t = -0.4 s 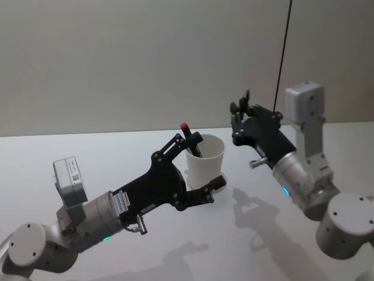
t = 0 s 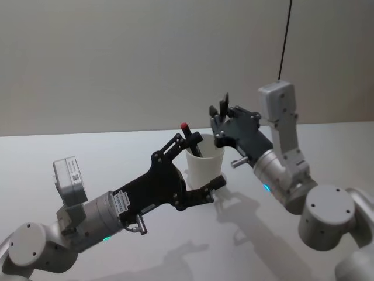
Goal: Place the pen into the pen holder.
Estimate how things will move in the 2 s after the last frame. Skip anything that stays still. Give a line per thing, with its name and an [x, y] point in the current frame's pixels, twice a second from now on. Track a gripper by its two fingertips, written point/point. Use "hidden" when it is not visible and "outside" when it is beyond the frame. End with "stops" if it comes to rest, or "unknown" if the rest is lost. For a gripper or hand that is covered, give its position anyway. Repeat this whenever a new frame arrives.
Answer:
black pen: [223, 112] [193, 148] stops
robot's right gripper: [211, 110]/[219, 106] [193, 112]/[216, 100] [187, 112]/[221, 95] stops

